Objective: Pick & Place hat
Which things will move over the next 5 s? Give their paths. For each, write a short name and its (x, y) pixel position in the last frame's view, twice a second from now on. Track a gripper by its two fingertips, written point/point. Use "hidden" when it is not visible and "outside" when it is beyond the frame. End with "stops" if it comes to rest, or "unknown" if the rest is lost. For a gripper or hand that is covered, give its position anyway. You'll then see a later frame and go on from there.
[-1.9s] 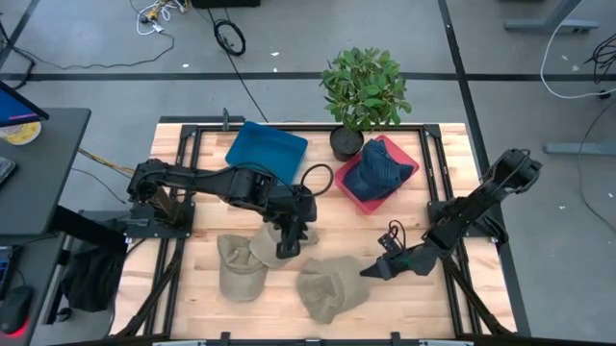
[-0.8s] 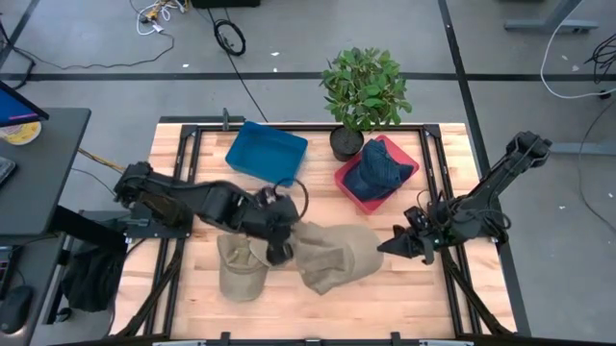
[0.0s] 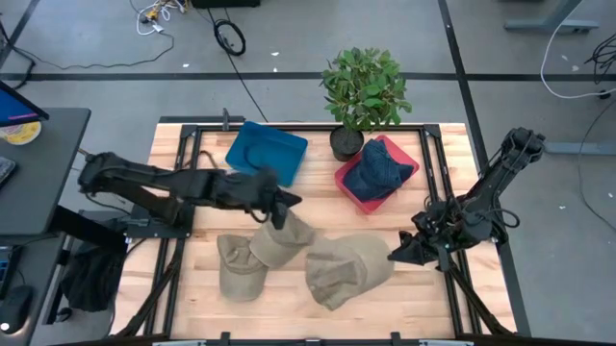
beige baseball cap: (347, 270) (341, 226) (335, 214) (330, 202) (324, 195) (320, 194) (317, 196) (311, 196) (290, 171) (284, 155) (276, 151)
robot's left gripper: (302, 199)/(302, 199) (288, 204)/(287, 204) (293, 203)/(288, 205) (294, 195)/(289, 201) (294, 184)/(290, 191) (294, 187)/(290, 193) (291, 190)/(291, 190) (288, 185)/(288, 185) (288, 155)/(288, 155) (285, 134)/(285, 134) (279, 129)/(279, 129)
robot's right gripper: (388, 258)/(388, 258) (382, 229)/(382, 229) (377, 216)/(377, 216) (372, 208)/(372, 208) (362, 206)/(362, 206) (359, 200)/(359, 200) (358, 203)/(357, 203) (361, 218)/(354, 212) (358, 234)/(355, 227) stops

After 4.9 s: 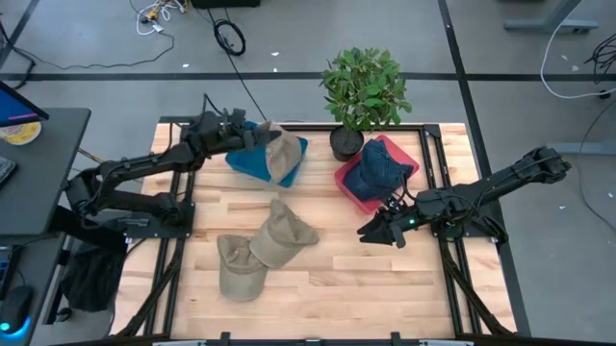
beige baseball cap: (279, 152) (265, 145) (264, 148) (272, 150) (279, 150) (279, 149) (279, 149) (279, 150) (277, 152) (274, 154) (272, 155)
robot's left gripper: (281, 132)/(281, 132) (265, 127)/(265, 127) (263, 133)/(263, 133) (272, 136)/(272, 136) (282, 135)/(282, 135) (283, 131)/(283, 131) (283, 134)/(284, 135) (281, 134)/(284, 137) (278, 132)/(285, 137) (263, 131)/(275, 139) (263, 117)/(276, 125)
robot's right gripper: (360, 240)/(358, 233) (353, 213)/(352, 210) (351, 199)/(351, 197) (350, 197)/(351, 196) (350, 196)/(351, 195) (350, 195)/(351, 193) (350, 195)/(351, 193) (350, 195)/(351, 194) (350, 198)/(351, 197) stops

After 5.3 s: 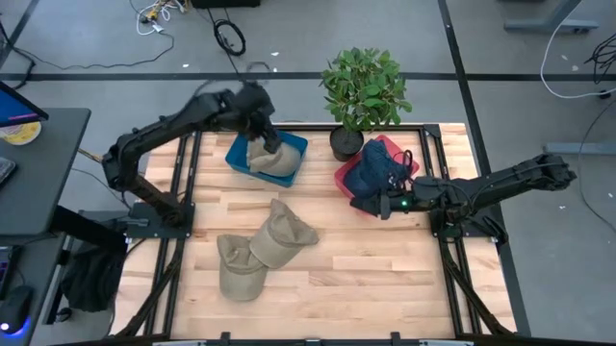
beige baseball cap: (283, 236) (283, 236) (283, 236) (283, 236) (283, 236) (283, 236) (280, 236) (277, 237) (282, 237) (293, 237) (304, 243)
beige baseball cap: (243, 267) (243, 267) (243, 267) (243, 267) (243, 267) (243, 267) (241, 267) (240, 267) (244, 267) (251, 267) (258, 267)
robot's left gripper: (269, 133)/(282, 142) (282, 183)/(296, 196) (268, 242)/(280, 258) (244, 243)/(255, 263) (230, 237)/(239, 258) (229, 246)/(238, 267) (234, 245)/(243, 267) (238, 239)/(249, 260) (239, 239)/(250, 260) (250, 227)/(262, 247) (258, 215)/(271, 233)
robot's right gripper: (350, 203)/(351, 199) (353, 220)/(354, 215) (337, 232)/(343, 229) (310, 230)/(319, 226) (303, 230)/(312, 230) (310, 231)/(320, 230) (306, 234)/(315, 234) (299, 236)/(306, 236) (295, 239)/(295, 239) (306, 240)/(306, 240) (303, 232)/(303, 232)

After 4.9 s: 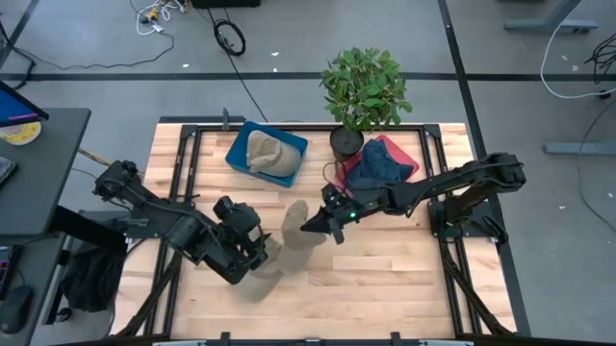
beige baseball cap: (301, 237) (317, 267) (337, 293) (332, 292) (332, 292) (331, 291) (331, 290) (329, 292) (323, 295) (319, 285) (306, 278)
robot's left gripper: (257, 216)/(270, 234) (263, 209)/(276, 228) (304, 216)/(306, 241) (314, 238)/(307, 261) (318, 246)/(308, 268) (321, 255)/(310, 276) (325, 255)/(314, 276) (321, 260)/(312, 277) (309, 273)/(306, 276) (302, 280)/(301, 281) (287, 284)/(287, 284)
robot's right gripper: (301, 230)/(301, 230) (317, 254)/(317, 254) (339, 287)/(339, 287) (338, 291)/(338, 291) (334, 286)/(334, 286) (330, 284)/(330, 284) (333, 288)/(333, 288) (332, 287)/(332, 287) (332, 287)/(332, 287) (337, 290)/(335, 287) (357, 302)/(352, 292)

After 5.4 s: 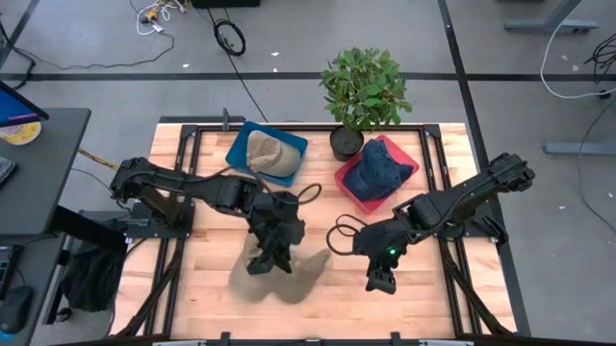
beige baseball cap: (296, 273) (291, 236) (286, 198) (280, 160) (276, 141) (273, 146) (271, 143) (270, 141) (271, 143) stops
robot's left gripper: (290, 273)/(290, 273) (300, 224)/(300, 224) (305, 171)/(305, 171) (295, 135)/(295, 136) (288, 124)/(288, 124) (276, 123)/(276, 123) (278, 120)/(278, 121) (276, 119)/(276, 119) (278, 123)/(278, 123) (284, 128)/(284, 128) (291, 129)/(291, 129)
robot's right gripper: (368, 292)/(369, 278) (377, 260)/(379, 253) (370, 253)/(370, 253) (355, 249)/(355, 249) (348, 239)/(348, 239) (335, 216)/(335, 216) (335, 210)/(335, 210) (334, 211)/(334, 211) (334, 215)/(334, 215) stops

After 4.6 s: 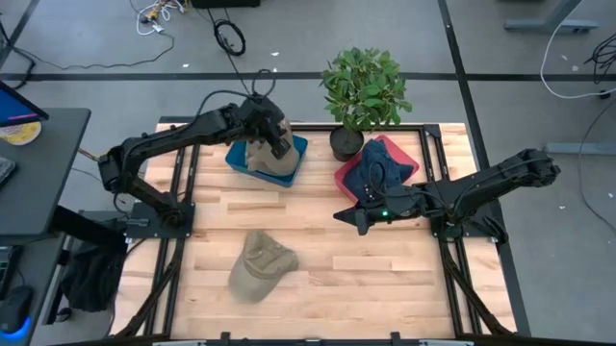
robot's left gripper: (285, 130)/(286, 130) (290, 129)/(290, 129) (276, 128)/(276, 128) (277, 131)/(277, 131) (281, 140)/(281, 141) (263, 144)/(263, 144) (254, 146)/(254, 146) (249, 146)/(250, 146) (248, 146)/(255, 148) (236, 136)/(248, 135) (256, 163)/(260, 166)

